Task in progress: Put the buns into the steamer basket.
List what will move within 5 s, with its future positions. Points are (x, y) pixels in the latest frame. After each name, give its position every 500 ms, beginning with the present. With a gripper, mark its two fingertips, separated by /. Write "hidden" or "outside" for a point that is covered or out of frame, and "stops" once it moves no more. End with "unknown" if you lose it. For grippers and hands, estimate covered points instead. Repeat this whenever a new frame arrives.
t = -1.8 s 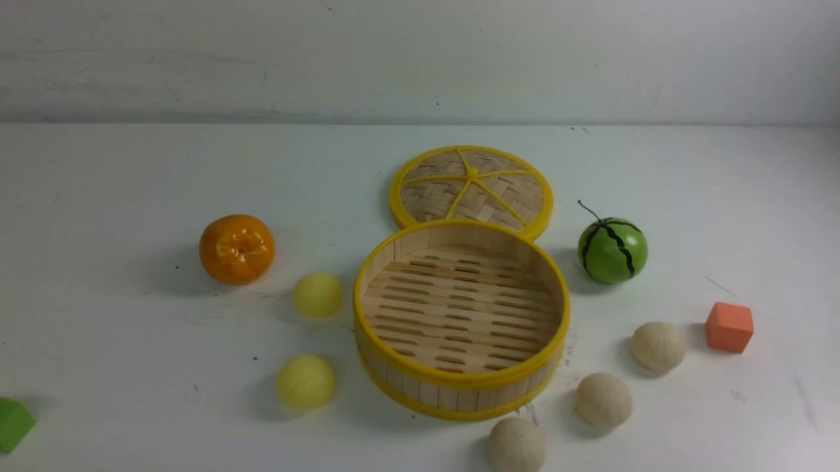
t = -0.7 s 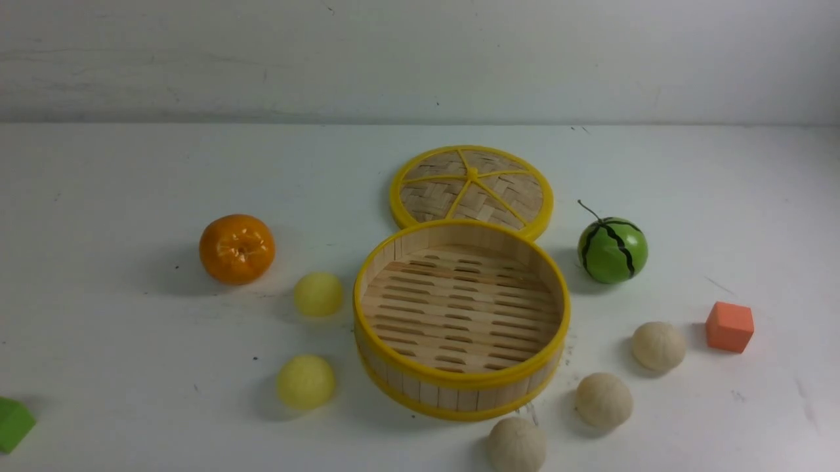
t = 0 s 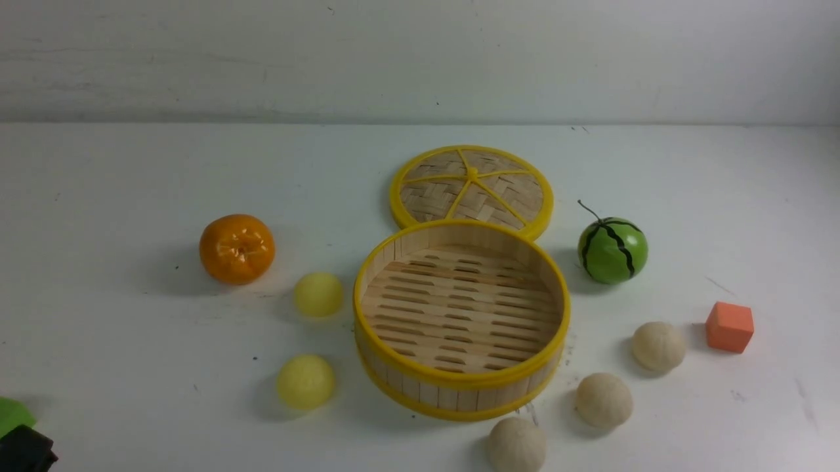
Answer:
yellow bun: (306, 382) (306, 382) (306, 382) (306, 382) (306, 382) (305, 384) (303, 386) (349, 294) (400, 274) (412, 272) (412, 271)
robot's left gripper: (27, 452)/(30, 438) (119, 461)/(120, 461) (315, 395)/(315, 395) (319, 350)/(331, 353) (303, 354)/(332, 362) (310, 356)/(336, 363) (318, 364)/(324, 366) (360, 261)/(360, 261) (429, 255)/(430, 255) (396, 235)/(438, 244) (322, 277)/(323, 277)

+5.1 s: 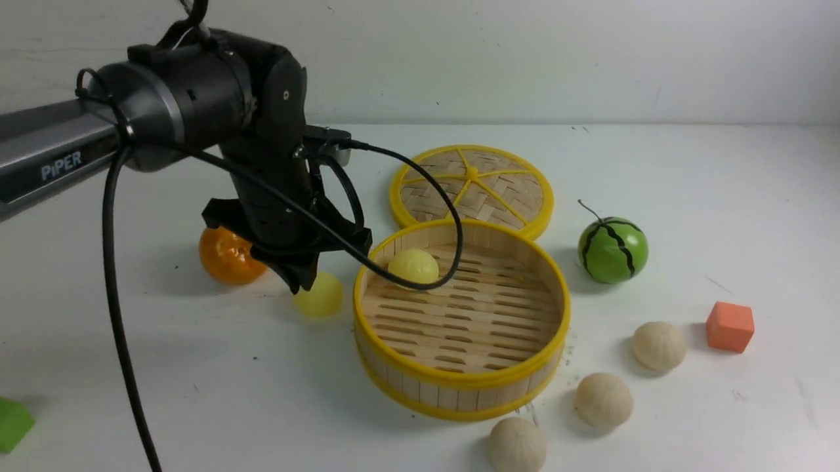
yellow bun: (318, 295) (318, 295) (318, 295) (318, 295) (318, 297) (318, 301) (356, 269) (398, 296) (417, 324) stops
robot's left gripper: (316, 277)/(324, 278) (320, 275)/(347, 279) (323, 266)/(349, 271) (324, 264)/(347, 269) (321, 270)/(346, 275) (326, 282)/(343, 286) (323, 236)/(324, 236) (441, 305)/(441, 305) (404, 287)/(446, 305) (451, 228)/(452, 228) (533, 429)/(542, 434)

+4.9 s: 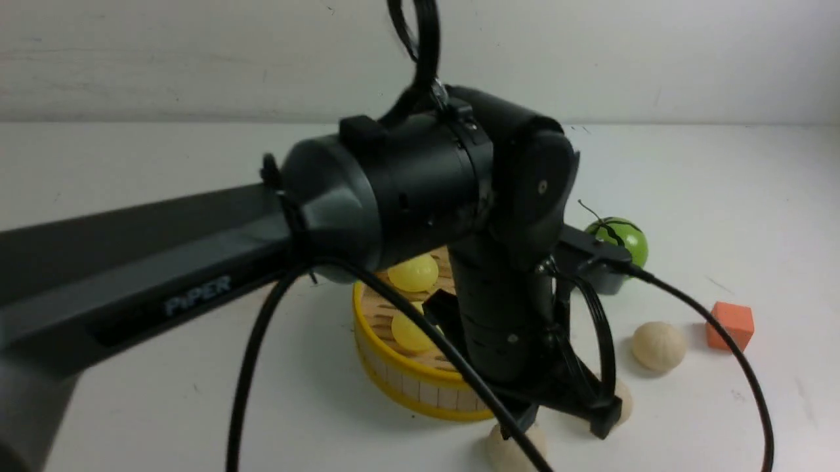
white bun: (516, 446) (516, 446) (518, 446) (518, 446) (516, 448) (511, 451) (516, 371) (485, 341) (475, 339) stops
robot's left gripper: (538, 419)/(539, 420) (522, 409)/(558, 434) (522, 412)/(557, 437) (519, 413)/(547, 434) (534, 418)/(564, 437) (525, 430)/(550, 447) (543, 366)/(543, 366) (496, 333)/(504, 337) (497, 241)/(515, 247) (314, 320)/(314, 320) outside

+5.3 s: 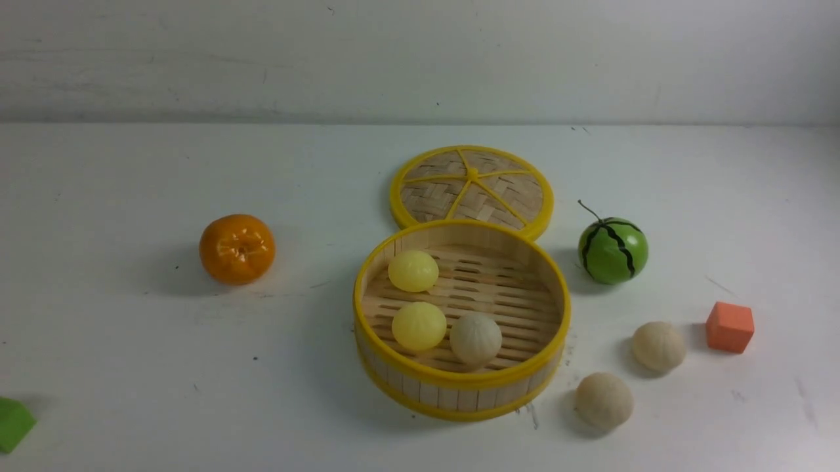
white bun: (604, 400) (604, 400) (604, 400) (604, 400) (607, 401) (598, 330) (493, 275) (470, 278) stops
robot's right gripper: outside (636, 406)/(663, 398) (598, 385)/(623, 383) (585, 386)/(610, 385) (591, 391)/(609, 390) (605, 342)/(607, 342) (479, 246)/(481, 246) (449, 268)/(485, 261) (679, 275)/(704, 275) (645, 324)/(673, 327) (644, 335)/(664, 336)

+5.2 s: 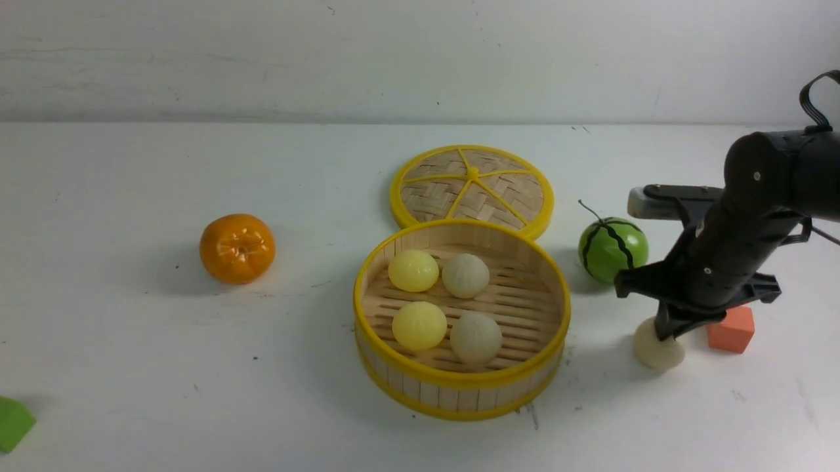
white bun: (659, 344) (593, 317) (518, 300) stops
robot's left gripper: outside outside outside outside outside outside outside outside outside (24, 439)/(24, 439) outside
robot's right gripper: (656, 333)/(658, 333) (554, 257)/(556, 257) (508, 290)/(527, 289) (570, 264)/(604, 260) (808, 395)/(808, 395) outside outside outside stops

